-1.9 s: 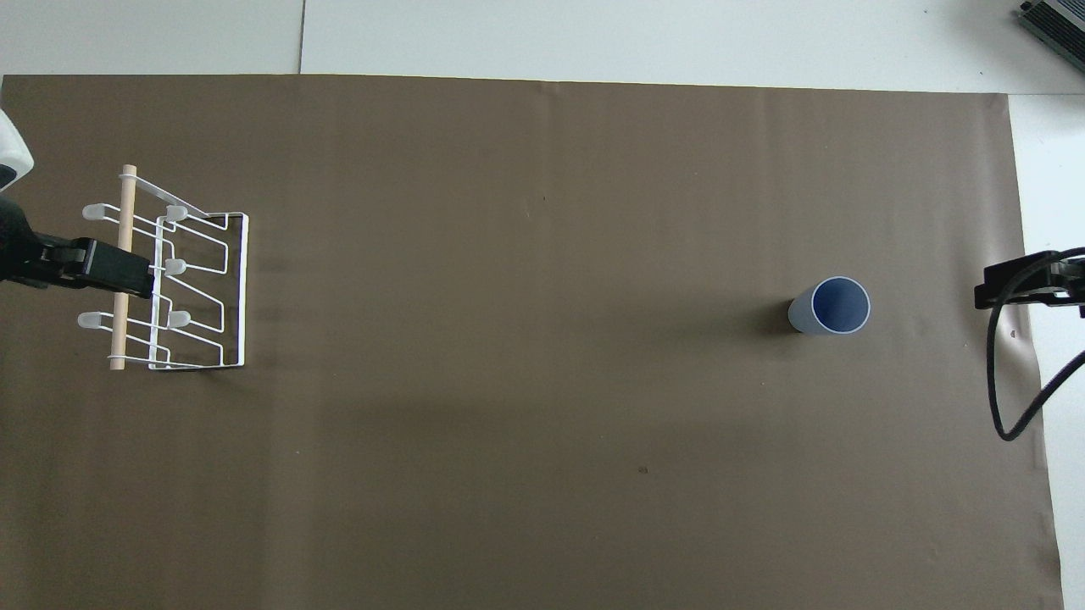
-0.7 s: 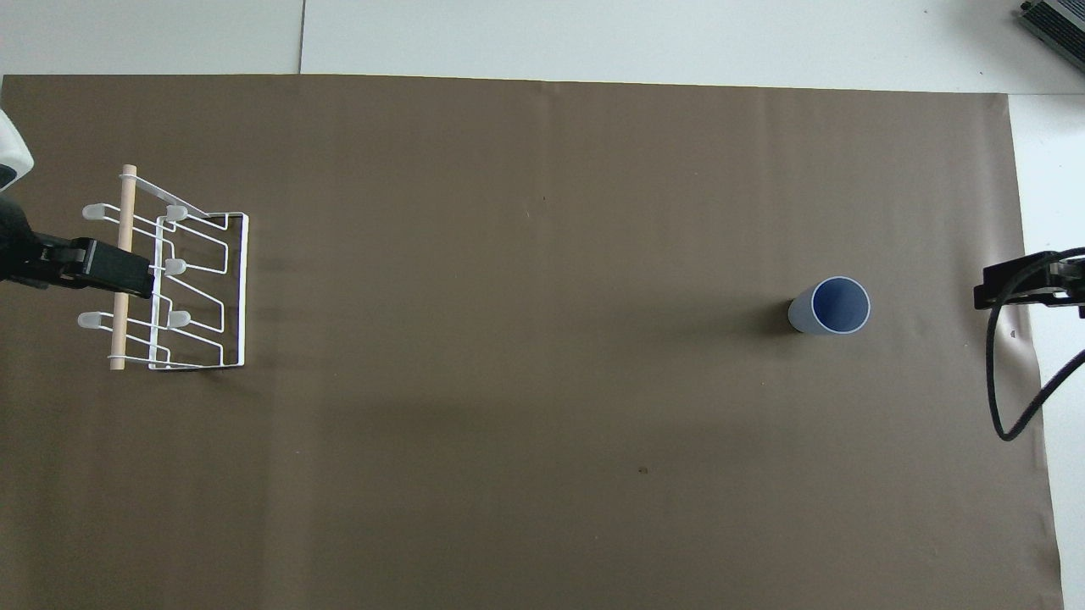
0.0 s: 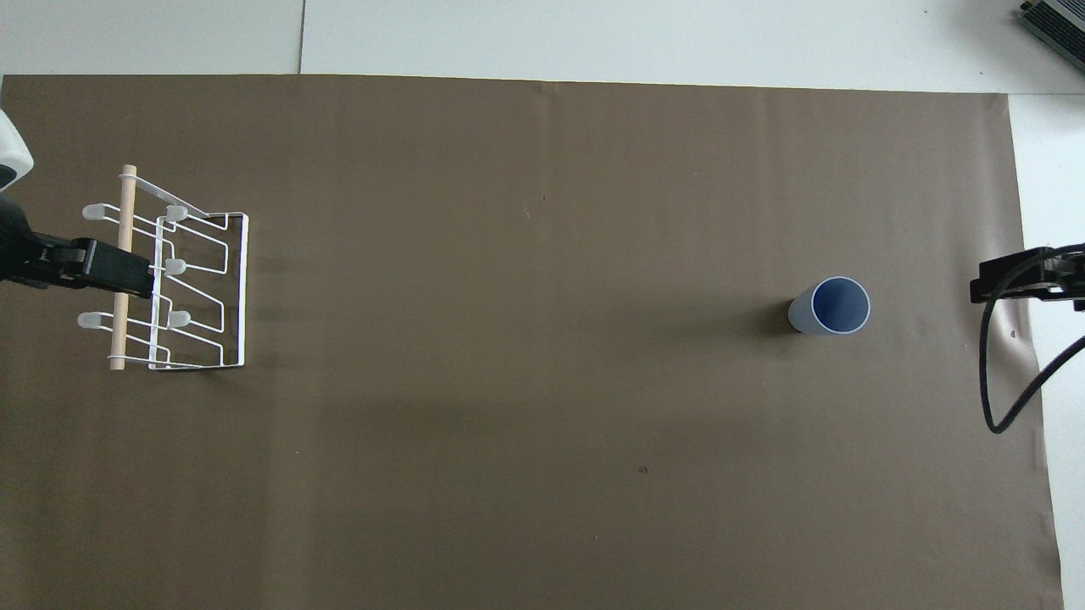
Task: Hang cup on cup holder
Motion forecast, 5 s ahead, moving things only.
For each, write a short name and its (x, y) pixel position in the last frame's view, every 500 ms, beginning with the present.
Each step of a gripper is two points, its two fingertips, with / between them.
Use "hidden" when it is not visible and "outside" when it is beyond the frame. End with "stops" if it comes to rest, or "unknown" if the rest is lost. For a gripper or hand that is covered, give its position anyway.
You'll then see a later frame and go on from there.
blue plastic cup: (831, 307) (831, 307) (831, 307) (831, 307) (831, 307) (825, 301) (812, 284) (771, 260) (728, 231) (680, 211) (596, 205)
robot's left gripper: (139, 285)/(42, 277) (139, 285)/(42, 277) (139, 285)/(42, 277) (139, 285)/(42, 277) (139, 285)/(42, 277) (139, 285)/(42, 277) (139, 285)/(42, 277) (139, 285)/(42, 277) (139, 285)/(42, 277) (142, 286)/(45, 277) (214, 287)/(124, 292)
robot's right gripper: (1076, 299)/(979, 292) (1005, 285)/(921, 285) (935, 293)/(866, 296) (904, 283)/(841, 285) (889, 294)/(833, 295) (857, 295)/(850, 295) (859, 283)/(857, 283) (807, 258)/(804, 258) (758, 241)/(758, 240) (719, 219)/(719, 218) (634, 223)/(635, 221)

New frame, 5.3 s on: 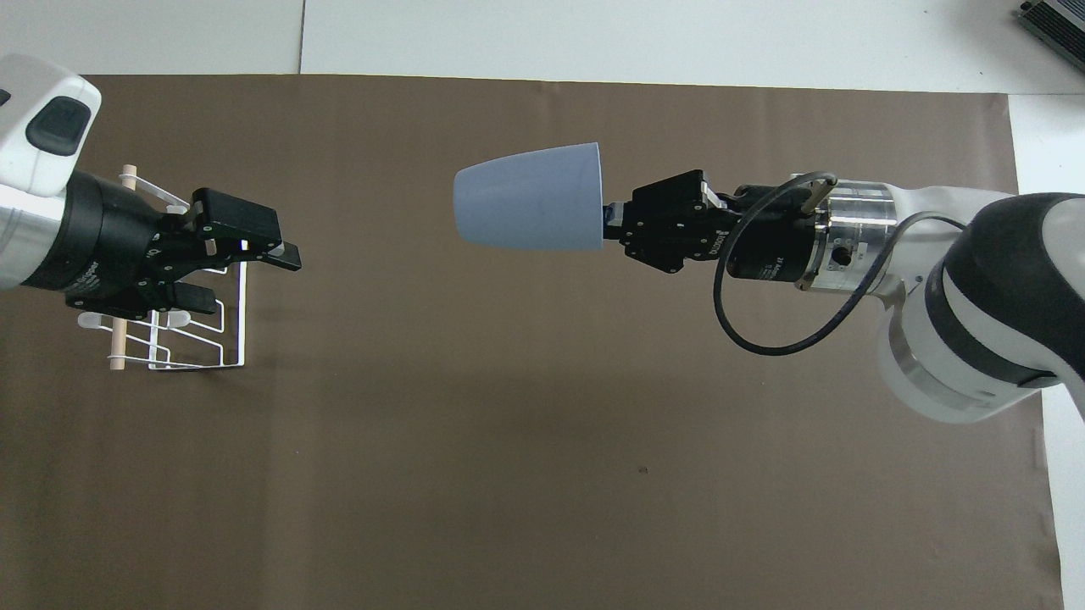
blue plastic cup: (531, 198) (525, 200) (525, 201) (526, 203) (526, 205) (526, 205) (527, 206) (529, 206) (532, 205) (525, 203) (477, 205)
robot's left gripper: (290, 257)/(212, 299) (337, 177)/(300, 276) (386, 135)/(393, 251) (437, 168)/(455, 274) (466, 166)/(491, 262) (487, 172)/(511, 270) (494, 174)/(517, 264) (497, 176)/(518, 255) (500, 174)/(522, 253) (491, 172)/(513, 252) (450, 170)/(467, 246)
robot's right gripper: (573, 221)/(573, 219) (569, 223)/(569, 220) (569, 225)/(569, 222) (570, 226)/(570, 224) (570, 227)/(570, 224) (570, 227)/(570, 225) (570, 229)/(570, 226) (573, 228)/(573, 226) (574, 233)/(574, 219) (585, 245)/(586, 205) (640, 257)/(629, 217)

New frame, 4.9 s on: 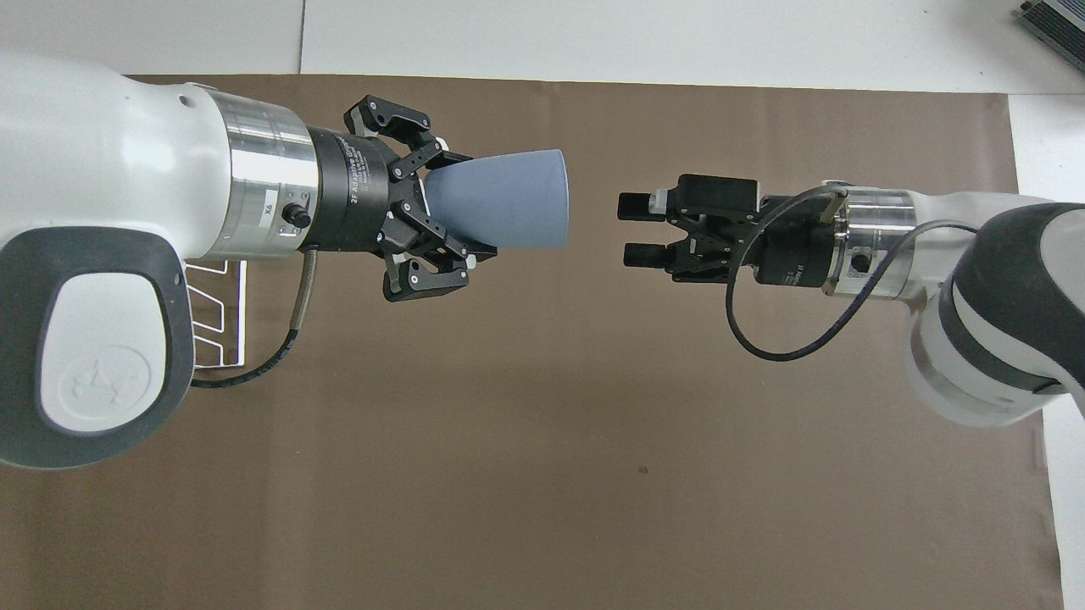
blue plastic cup: (497, 200) (419, 222) (316, 225) (233, 218) (186, 194) (174, 191) (180, 208) (194, 221) (207, 230) (207, 230) hidden
robot's left gripper: (460, 168)/(480, 246) (383, 181)/(389, 254) (290, 179)/(274, 245) (203, 163)/(162, 214) (173, 144)/(120, 180) (161, 140)/(110, 171) (178, 172)/(128, 201) (181, 175)/(117, 212) (179, 193)/(107, 228) (290, 227)/(209, 256) (269, 236)/(172, 248)
robot's right gripper: (626, 253)/(620, 209) (695, 261)/(662, 240) (776, 248)/(717, 248) (852, 266)/(782, 264) (965, 286)/(889, 275) (1057, 291)/(970, 280) outside/(993, 290) outside/(999, 291) outside/(1003, 292) (1083, 302)/(987, 295) (1063, 306)/(968, 297)

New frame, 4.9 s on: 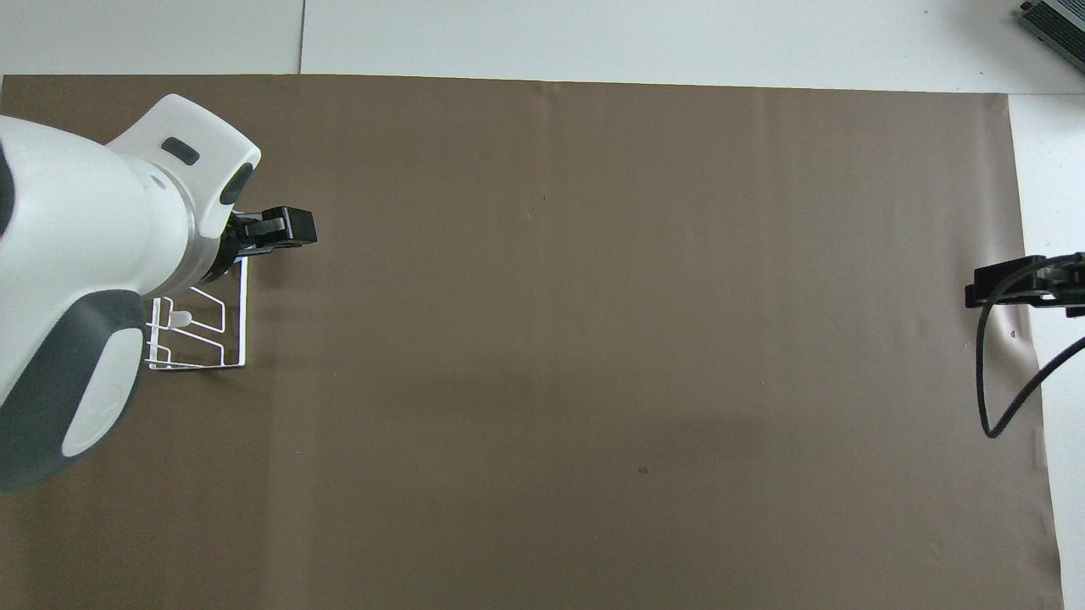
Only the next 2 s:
robot's left gripper: (288, 235)/(196, 252) (217, 257)/(115, 258) (180, 274)/(75, 268) (142, 293)/(40, 283) (143, 299)/(44, 292)

